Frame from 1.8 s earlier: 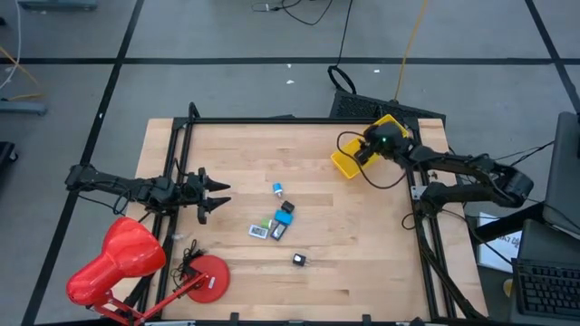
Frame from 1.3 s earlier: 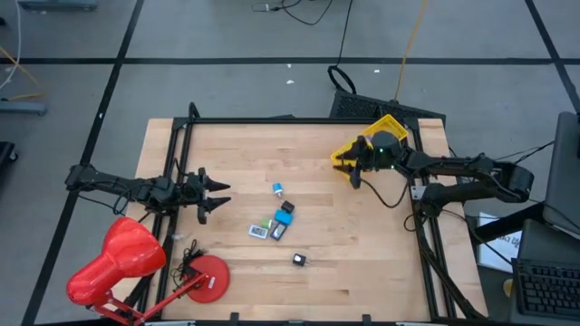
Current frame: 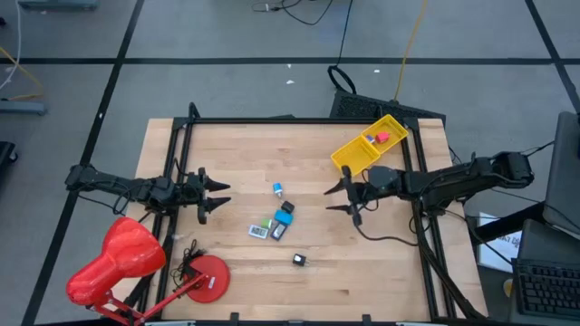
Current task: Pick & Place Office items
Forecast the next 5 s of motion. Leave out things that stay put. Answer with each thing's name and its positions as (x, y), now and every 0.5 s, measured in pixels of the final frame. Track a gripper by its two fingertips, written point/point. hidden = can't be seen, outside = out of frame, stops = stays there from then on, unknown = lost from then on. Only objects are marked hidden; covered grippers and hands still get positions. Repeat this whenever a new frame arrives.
black charger with white label: (299, 260) (299, 260) (299, 260) (299, 260) (299, 260) (299, 260) (299, 260) (299, 260) (299, 260) (298, 258) (306, 243)
robot's left gripper: (231, 188)/(231, 199) (231, 188)/(231, 199) (231, 188)/(231, 199) (229, 183)/(229, 194) (226, 177)/(225, 188) stops
robot's right gripper: (326, 206)/(324, 194) (324, 201)/(324, 181) (325, 206)/(323, 186) (341, 234)/(328, 216) (343, 239)/(329, 221) (328, 248)/(321, 228) (308, 254)/(308, 234) (301, 270)/(301, 250) (301, 270)/(301, 252) (301, 265)/(301, 256) (308, 244)/(309, 235)

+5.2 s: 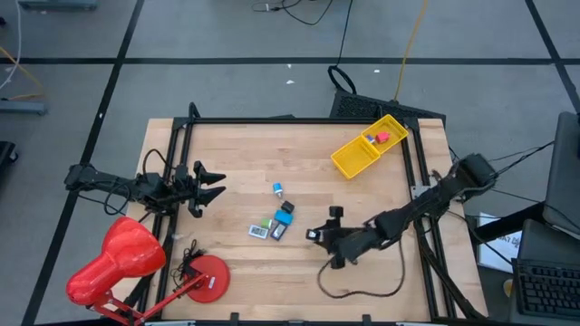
black charger with white label: (312, 235) (334, 195) (356, 155) (375, 123) (381, 121) (387, 119) hidden hidden hidden hidden hidden
robot's right gripper: (315, 238)/(315, 229) (331, 209)/(331, 199) (342, 158)/(346, 151) (368, 127)/(376, 125) (377, 122)/(384, 120) (380, 123)/(387, 121) (354, 147)/(357, 142) (350, 151)/(353, 145) (370, 136)/(376, 133) (382, 133)/(389, 131) (381, 132)/(388, 130)

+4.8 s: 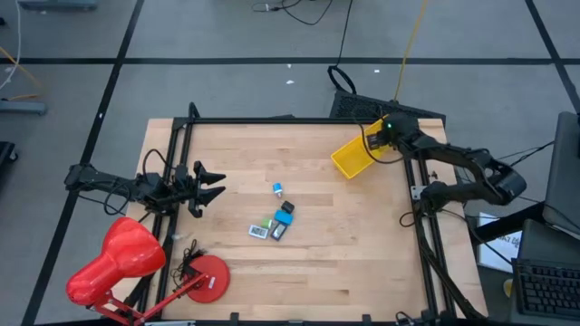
robot's left gripper: (226, 177)/(226, 188) (226, 177)/(226, 188) (226, 177)/(226, 188) (226, 177)/(226, 188) (226, 177)/(226, 188) (226, 177)/(226, 188) (225, 172)/(226, 181) (227, 175)/(228, 184) (241, 189)/(240, 198) (264, 211)/(265, 229) (256, 218)/(257, 235)
robot's right gripper: (382, 132)/(389, 130) (379, 132)/(387, 130) (377, 131)/(387, 128) (351, 136)/(357, 132) (325, 180)/(324, 171) (322, 203)/(318, 193) (319, 196)/(316, 186) stops

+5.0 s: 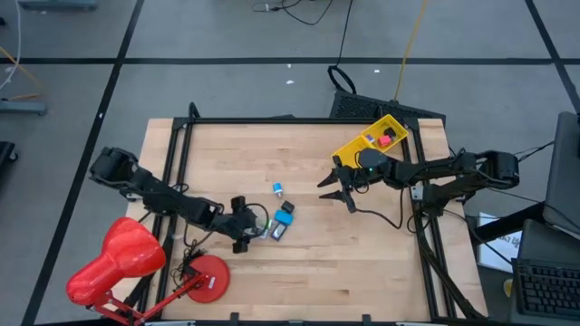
small white box with barcode: (258, 232) (253, 236) (254, 236) (267, 240) (268, 243) (272, 247) (279, 251) (281, 252) (281, 252) (282, 253) (285, 256)
robot's left gripper: (256, 218)/(257, 235) (252, 222)/(252, 238) (252, 227)/(252, 237) (264, 232)/(264, 232) (267, 226)/(268, 235) (268, 236)/(269, 251) (269, 238)/(267, 252) (274, 245)/(275, 254) (276, 244)/(276, 252) (285, 233)/(282, 247) (286, 237)/(283, 251)

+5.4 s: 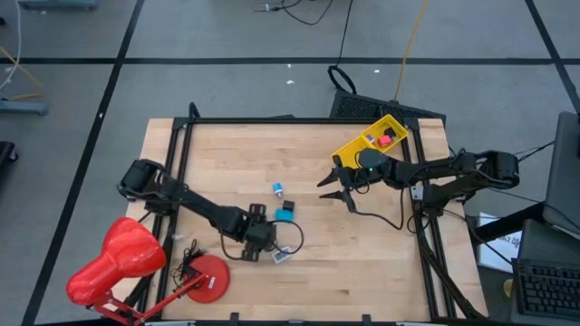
robot's left gripper: (258, 228)/(256, 242) (260, 229)/(261, 244) (237, 233)/(248, 241) (241, 232)/(251, 240) (238, 224)/(248, 235) (230, 226)/(242, 233) (235, 228)/(246, 235) (230, 229)/(241, 236) (233, 232)/(237, 235) (253, 217)/(255, 220) (293, 203)/(294, 206)

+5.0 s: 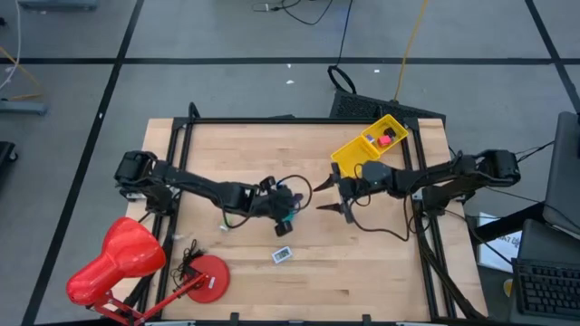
small dark purple box with label: (296, 198) (307, 200) (308, 200) (309, 202) (308, 194) (324, 169) (334, 164) (345, 158) (355, 153) (351, 157) (349, 159)
robot's left gripper: (293, 203)/(294, 206) (304, 203)/(305, 207) (306, 203)/(306, 207) (306, 204)/(306, 207) (298, 197)/(300, 209) (284, 189)/(286, 201) (273, 178)/(277, 187) stops
robot's right gripper: (316, 206)/(313, 191) (309, 207)/(306, 191) (307, 206)/(304, 192) (306, 203)/(305, 200) (306, 195)/(306, 192) (323, 170)/(323, 167) (352, 148)/(354, 146) (353, 151)/(355, 149) (352, 153)/(355, 150) (349, 157)/(352, 153) (339, 162)/(345, 152)

